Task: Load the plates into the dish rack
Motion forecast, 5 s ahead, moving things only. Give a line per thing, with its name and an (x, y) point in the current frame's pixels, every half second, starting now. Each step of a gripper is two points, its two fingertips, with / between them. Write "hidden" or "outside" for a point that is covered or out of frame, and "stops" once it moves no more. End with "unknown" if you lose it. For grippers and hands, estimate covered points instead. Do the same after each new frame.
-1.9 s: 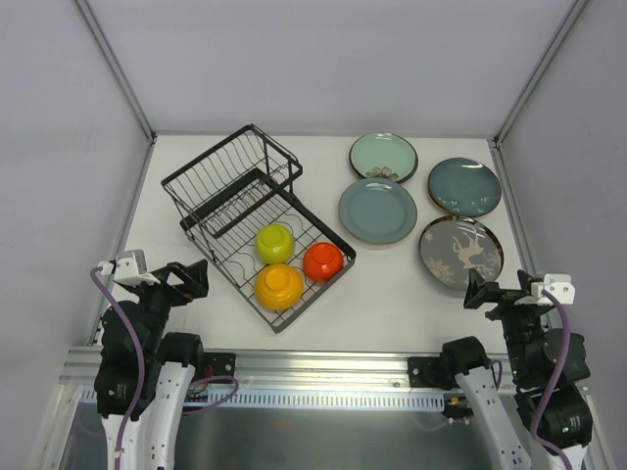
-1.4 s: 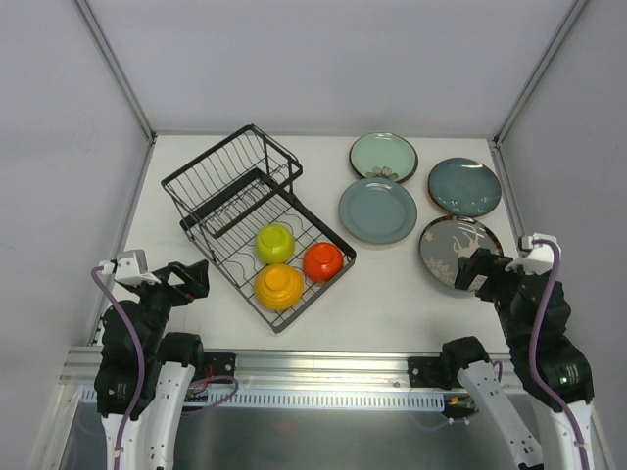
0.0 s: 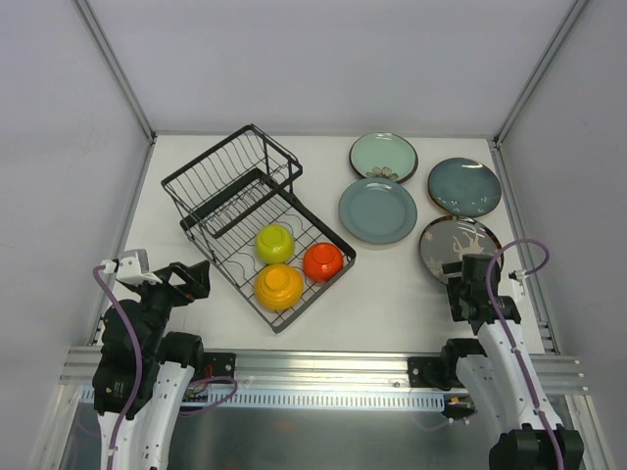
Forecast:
robot's right gripper: (447, 270)/(453, 301) (448, 274)/(449, 300) (453, 277)/(452, 294) (455, 279)/(454, 288) (456, 283)/(456, 289) (457, 283)/(457, 288) (454, 281)/(455, 287) (455, 279)/(455, 284) (454, 278)/(455, 287) (454, 282)/(455, 284) (461, 282)/(461, 283)

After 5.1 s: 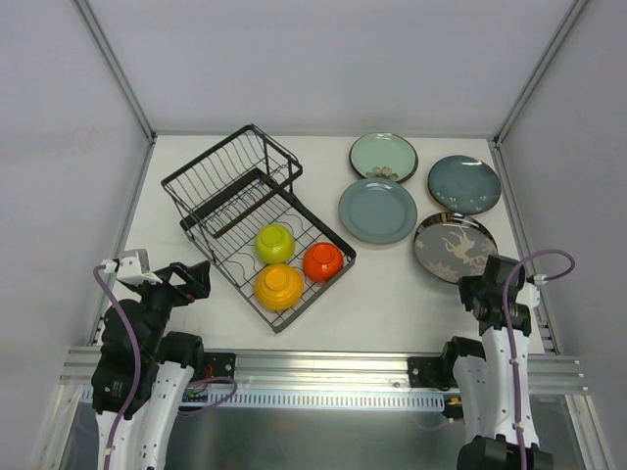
gray reindeer plate: (456, 253) (456, 257) (457, 258) (457, 257) (457, 256) (457, 255) (457, 255) (460, 257) (463, 252) (457, 238) (428, 221)
robot's left gripper: (172, 266)/(207, 260) (172, 266)/(207, 260) (172, 266)/(207, 260) (172, 266)/(207, 260) (172, 266)/(207, 260) (172, 266)/(207, 260) (172, 266)/(207, 260) (172, 266)/(207, 260) (172, 266)/(207, 260) (177, 265)/(212, 263) (211, 231)/(241, 253)
robot's right gripper: (461, 283)/(461, 284) (459, 291)/(459, 293) (459, 291)/(459, 293) (459, 290)/(459, 294) (457, 286)/(458, 301) (457, 280)/(458, 295) (459, 280)/(459, 285) (465, 277)/(465, 277) (472, 282)/(472, 282) (477, 261)/(477, 261) (455, 236)/(455, 236)

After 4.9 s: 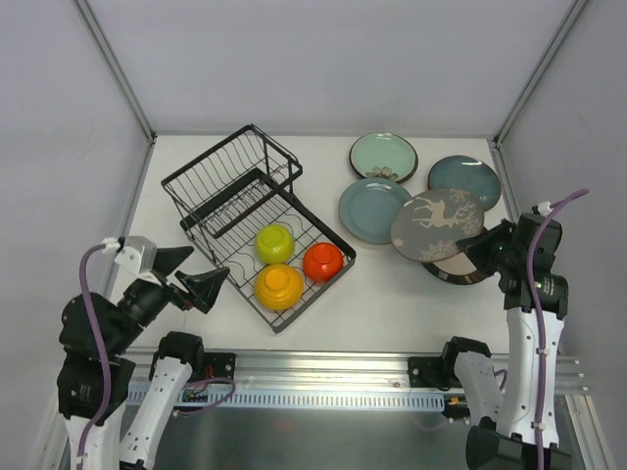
gray reindeer plate: (437, 225) (412, 214) (404, 214) (401, 212) (401, 211) (401, 211) (404, 214) (402, 221) (387, 216) (361, 170) (326, 128)
robot's left gripper: (194, 246)/(228, 265) (250, 207)/(274, 227) (340, 204)/(364, 238) (385, 238)/(394, 278) (397, 222)/(407, 260) (400, 234)/(402, 258) (402, 242)/(402, 244) (402, 243)/(402, 245) (383, 241)/(384, 242) (366, 184)/(367, 184) (327, 133)/(329, 133)
robot's right gripper: (461, 243)/(461, 243) (439, 228)/(439, 228) (432, 225)/(433, 226) (431, 223)/(431, 223) (430, 223)/(430, 223) (430, 224)/(430, 225) (432, 225)/(433, 226) (424, 212)/(439, 229) (440, 198)/(466, 220) (464, 215)/(496, 238) (464, 223)/(497, 246)

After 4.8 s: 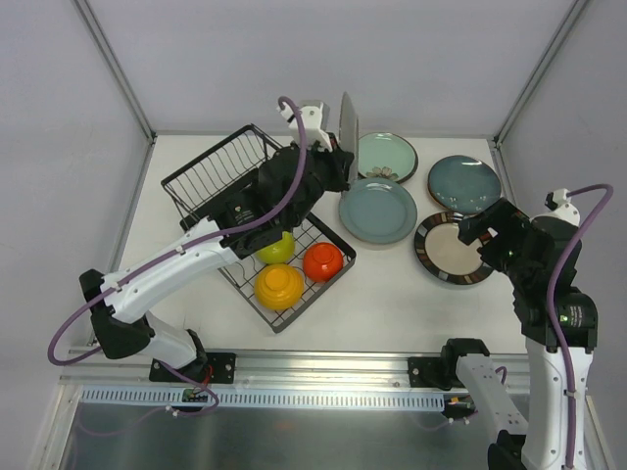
gray reindeer plate: (349, 142) (302, 114) (282, 109) (274, 115) (266, 121) (263, 122) (263, 126) (263, 132) (263, 135) stops
robot's left gripper: (350, 152)/(351, 152) (310, 112)/(311, 111) (290, 106)/(291, 104) (280, 116)/(282, 115) (274, 118)/(275, 117) (270, 117)/(271, 116) (272, 121)/(273, 120) (272, 127)/(273, 125) (271, 132)/(272, 131) (270, 133)/(278, 127) (267, 136)/(292, 119)
robot's right gripper: (464, 222)/(496, 245) (462, 225)/(495, 248) (459, 228)/(493, 249) (457, 231)/(491, 251) stops

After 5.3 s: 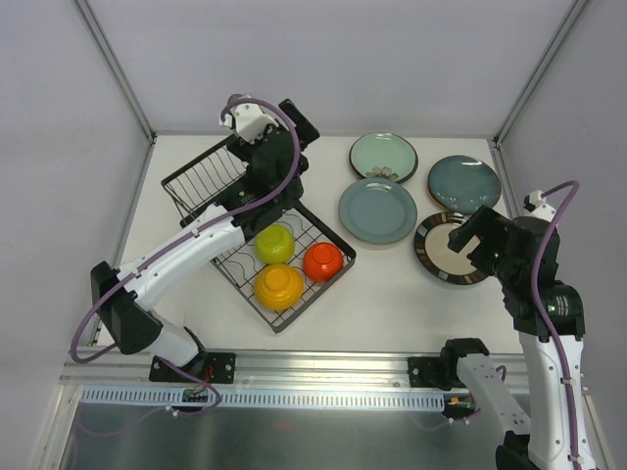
cream plate with dark striped rim: (456, 248) (456, 248) (456, 248) (456, 248) (456, 248) (456, 248) (456, 248) (454, 248) (447, 248) (440, 247) (436, 246)
robot's left gripper: (262, 134)/(298, 111) (245, 132)/(287, 117) (217, 179)/(260, 184) (211, 206)/(249, 214) (211, 212)/(248, 225) (203, 211)/(242, 223) (204, 209)/(242, 221) stops
robot's right gripper: (453, 233)/(487, 252) (453, 232)/(488, 251) (448, 234)/(481, 253) (448, 253)/(472, 280) (456, 263)/(466, 296) (454, 264)/(458, 292) (454, 269)/(456, 287) (454, 275)/(455, 283) (450, 278)/(451, 286) (442, 269)/(445, 276) (444, 271)/(450, 288)

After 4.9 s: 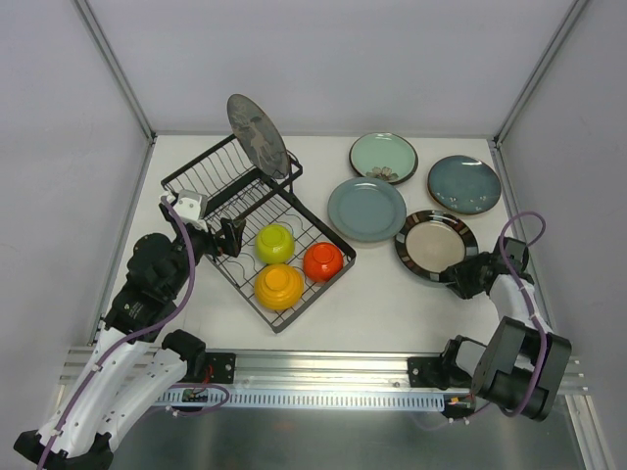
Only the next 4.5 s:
cream plate with dark striped rim: (436, 246) (436, 246) (438, 246) (443, 252) (444, 258) (444, 257) (444, 256) (443, 250) (448, 243) (456, 238)
robot's left gripper: (206, 207)/(244, 219) (208, 207)/(246, 220) (208, 207)/(246, 220) (208, 207)/(246, 220) (208, 207)/(246, 220) (208, 207)/(246, 220) (209, 207)/(247, 221) (209, 207)/(247, 221) (211, 208)/(248, 221) (223, 206)/(258, 221)
robot's right gripper: (444, 272)/(449, 284) (450, 275)/(453, 284) (454, 276)/(456, 279) (464, 280)/(464, 282) (461, 290)/(462, 292) (460, 287)/(463, 296) (457, 278)/(462, 295) (459, 275)/(460, 281) (464, 269)/(464, 271) (476, 261)/(477, 263)

